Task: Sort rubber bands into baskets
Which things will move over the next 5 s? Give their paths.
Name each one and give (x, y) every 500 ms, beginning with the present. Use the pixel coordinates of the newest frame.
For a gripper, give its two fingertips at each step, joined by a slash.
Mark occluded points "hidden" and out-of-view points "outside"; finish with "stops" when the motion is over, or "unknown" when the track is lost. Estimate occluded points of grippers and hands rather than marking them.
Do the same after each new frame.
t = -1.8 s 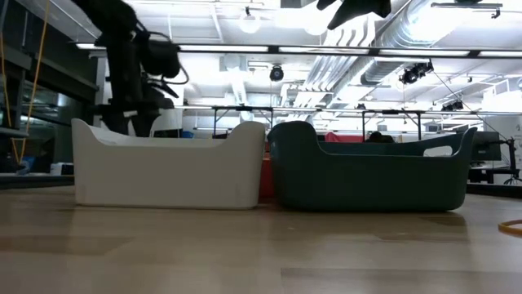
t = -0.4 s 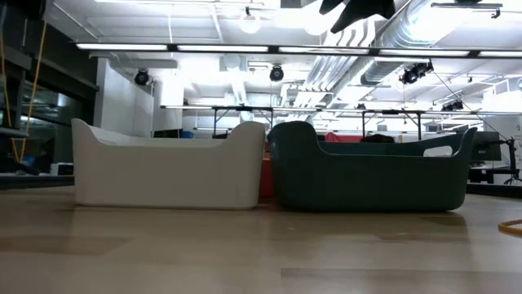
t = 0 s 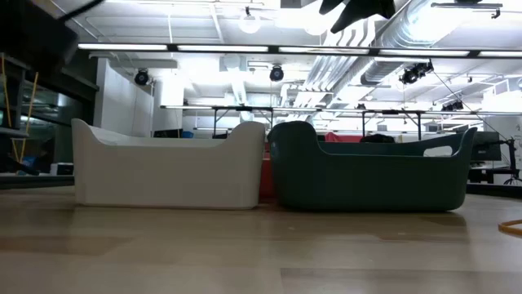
dark green plastic basket: (372, 170) (372, 170) (372, 170) (372, 170) (372, 170) (372, 170) (372, 170) (372, 170) (375, 166) stops
robot's left gripper: outside outside outside (153, 33)/(153, 33) (194, 120)/(196, 118) (177, 102)/(183, 81) outside outside stops
robot's right gripper: (322, 17)/(333, 33) (322, 17)/(333, 33) (324, 18)/(333, 33) (324, 19)/(334, 33) (323, 18)/(334, 34) (323, 24)/(333, 40) outside/(436, 25) outside outside outside (483, 31)/(483, 31)

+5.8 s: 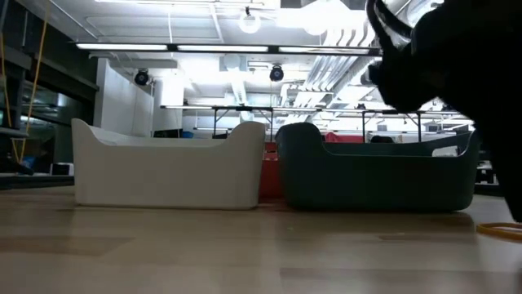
orange rubber band: (502, 231) (501, 222) (501, 217) hidden hidden (202, 119) hidden hidden hidden hidden hidden
robot's left gripper: outside outside outside outside outside outside (166, 0)/outside outside outside outside outside
robot's right gripper: outside outside outside outside (209, 20)/(209, 20) (200, 76)/(208, 90) (237, 10)/(247, 41) (291, 34)/(300, 53) (293, 39)/(302, 57) (297, 47)/(307, 61) (297, 48)/(307, 61)

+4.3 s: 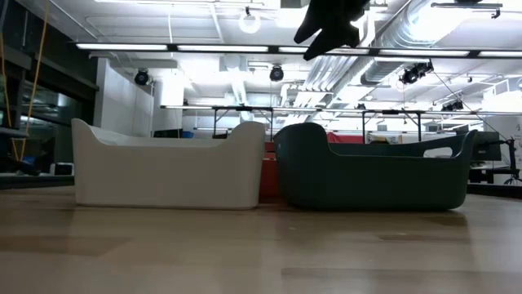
robot's left gripper: outside outside outside outside outside outside (202, 74)/(202, 74) (204, 78)/(205, 68) (148, 130)/(160, 130) (144, 152)/(157, 154) (156, 166)/(166, 170)
robot's right gripper: (297, 45)/(306, 60) (298, 48)/(307, 61) (297, 48)/(307, 62) (297, 49)/(307, 62) (297, 49)/(308, 62) (297, 50)/(308, 62) (297, 50)/(308, 62) (297, 53)/(308, 64) (297, 55)/(308, 67) stops

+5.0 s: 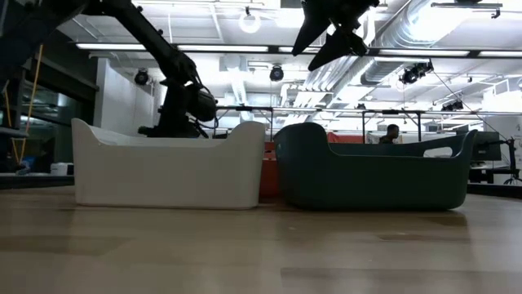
robot's left gripper: (156, 166)/(166, 170) (154, 175)/(165, 178) (155, 176)/(163, 178) (155, 177)/(164, 178) (146, 182)/(157, 183) (155, 183)/(165, 184) (170, 183)/(179, 184) (181, 184)/(190, 185) (180, 167)/(186, 168) (162, 180)/(163, 181) (166, 180)/(166, 182)
robot's right gripper: (294, 57)/(309, 71) (294, 57)/(310, 71) (294, 57)/(311, 70) (294, 57)/(311, 70) (294, 56)/(311, 70) (295, 55)/(312, 69) (295, 56)/(312, 69) (295, 56)/(312, 69) (295, 56)/(312, 69) (295, 56)/(312, 69) (287, 79)/(306, 91)

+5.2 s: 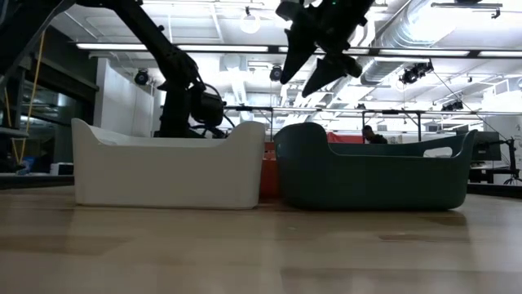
pale tan rubber band: hidden hidden hidden hidden (173, 127) (186, 66) (206, 31) (182, 96) hidden hidden hidden
robot's left gripper: (167, 181)/(165, 183) (165, 182)/(163, 183) (166, 190)/(165, 190) (149, 185)/(149, 185) (171, 119)/(171, 119) (179, 33)/(179, 33) outside (164, 84)/(164, 84) (188, 90)/(189, 80) outside outside
robot's right gripper: (284, 85)/(303, 97) (278, 78)/(296, 93) (277, 73)/(297, 90) (275, 57)/(295, 78) outside/(288, 6) outside outside outside outside (440, 13)/(437, 43) outside

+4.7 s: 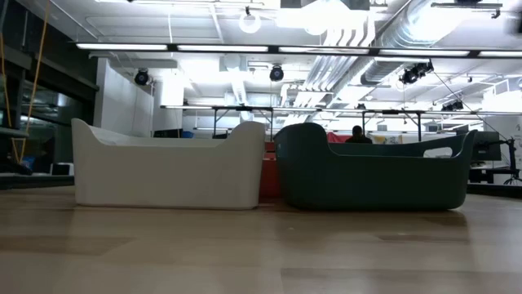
robot's right gripper: outside outside outside outside outside outside (278, 98)/(278, 98) (269, 127)/(274, 131) (267, 76)/(277, 99) (292, 53)/(299, 78) (292, 55)/(299, 79)

